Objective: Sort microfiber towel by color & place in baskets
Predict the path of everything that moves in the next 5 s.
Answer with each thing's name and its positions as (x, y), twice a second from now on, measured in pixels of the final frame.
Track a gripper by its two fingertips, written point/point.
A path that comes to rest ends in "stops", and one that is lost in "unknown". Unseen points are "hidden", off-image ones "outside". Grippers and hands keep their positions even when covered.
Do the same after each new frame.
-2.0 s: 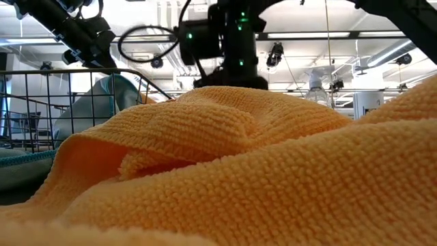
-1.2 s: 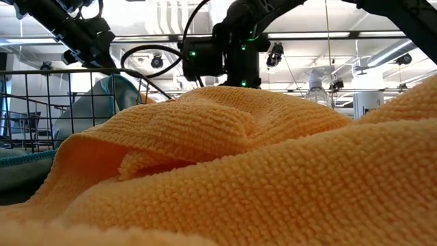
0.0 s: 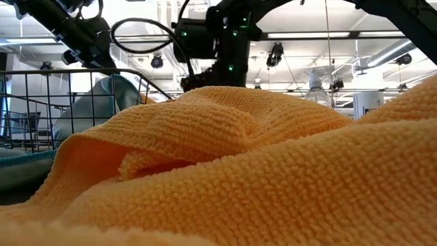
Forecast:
grey microfiber towel: hidden hidden hidden hidden hidden hidden hidden (150, 81) (112, 45) (105, 48) (117, 74)
right gripper: (214, 138)/(220, 138) (208, 135)/(225, 135) (203, 133)/(223, 133) (198, 143)/(239, 145) (200, 151)/(237, 152) (212, 153)/(223, 154) (187, 106)/(192, 107) (148, 42)/(154, 43) (114, 0)/(120, 0) (102, 4)/(107, 5) (122, 21)/(126, 24)

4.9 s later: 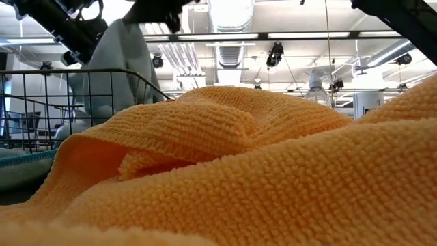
grey microfiber towel: (117, 74) (115, 77) (109, 81) (99, 85) (73, 109) (64, 114) stops
orange microfiber towel: (242, 174) (242, 174) (242, 174) (242, 174) (242, 174) (242, 174) (242, 174) (242, 174) (242, 174) (242, 174) (236, 165)
left gripper: (123, 83)/(119, 85) (122, 82)/(118, 83) (122, 81)/(117, 82) (122, 81)/(117, 82) (126, 75)/(122, 78) (134, 62)/(131, 67) (139, 50)/(136, 57) (141, 44)/(139, 52) (143, 39)/(142, 48) stops
right gripper: (122, 20)/(126, 23) (122, 25)/(126, 29) (119, 22)/(122, 28) (112, 4)/(114, 15) (194, 59)/(214, 61) (235, 46)/(254, 47) (240, 38)/(271, 38) (238, 67)/(256, 65) (235, 101)/(246, 98) (224, 142)/(246, 135) (215, 124)/(238, 118)

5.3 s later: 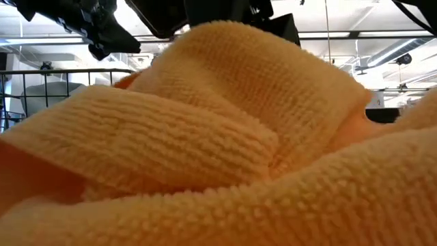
orange microfiber towel: (227, 152) (227, 156) (228, 160) (228, 161) (230, 167) (230, 170) (182, 146) (171, 77) (163, 57) (158, 58) (152, 69)
right gripper: (217, 85)/(236, 85) (196, 53)/(229, 79) (175, 20)/(223, 73) (158, 52)/(222, 94) (185, 126)/(222, 126) (203, 146)/(219, 139) (194, 60)/(202, 58) (187, 19)/(193, 20) (170, 17)/(175, 20) (163, 20)/(167, 24) (155, 34)/(159, 38)

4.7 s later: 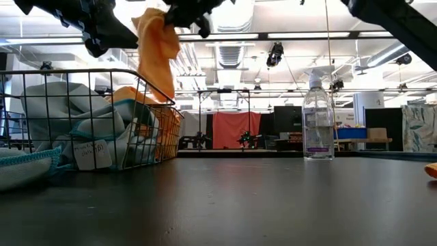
orange microfiber towel: (158, 60) (148, 74) (139, 89) (133, 100) (133, 102) (140, 109) stops
left gripper: (141, 40)/(139, 49) (138, 49)/(136, 57) (136, 58)/(133, 65) (135, 63)/(132, 70) (135, 63)/(132, 70) (135, 63)/(132, 70) (133, 64)/(131, 70) (133, 64)/(130, 70) (133, 64)/(130, 70) (133, 65)/(130, 70) (135, 62)/(133, 69)
right gripper: (163, 20)/(167, 25) (149, 43)/(154, 47) (135, 66)/(140, 70) (127, 87)/(136, 91) (128, 91)/(139, 96) (143, 95)/(158, 100) (159, 92)/(170, 94) (183, 68)/(191, 73) (251, 12)/(260, 20) outside outside

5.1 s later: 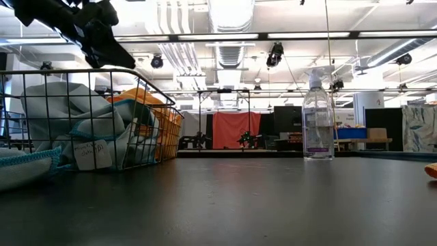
orange microfiber towel: (433, 170) (433, 170) (433, 170) (432, 170) (414, 163) (328, 125) (242, 87) (209, 81) (179, 70) (163, 67) (151, 82)
left gripper: (136, 61)/(134, 68) (136, 62)/(134, 69) (136, 63)/(134, 69) (136, 64)/(134, 70) (136, 64)/(134, 70) (136, 64)/(134, 70) (136, 64)/(134, 70) (134, 65)/(132, 71) (133, 67)/(130, 73) (132, 69)/(128, 76) (132, 69)/(128, 76)
right gripper: outside outside outside outside outside outside (242, 22)/(249, 25) (209, 36)/(214, 38) (177, 41)/(182, 44) (162, 41)/(166, 45) (152, 61)/(156, 65)

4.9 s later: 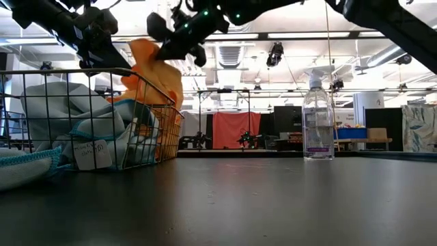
orange microfiber towel: (154, 79) (141, 91) (138, 99) stops
left gripper: (132, 69)/(128, 76) (130, 74)/(127, 80) (128, 78)/(125, 84) (127, 75)/(117, 83) (124, 68)/(99, 81) (123, 64)/(87, 79) outside outside outside outside outside
right gripper: (154, 57)/(158, 60) (145, 77)/(150, 81) (142, 88)/(150, 93) (142, 83)/(153, 91) (142, 67)/(152, 78) (150, 50)/(166, 59) (171, 31)/(205, 33) (193, 12)/(244, 8) stops

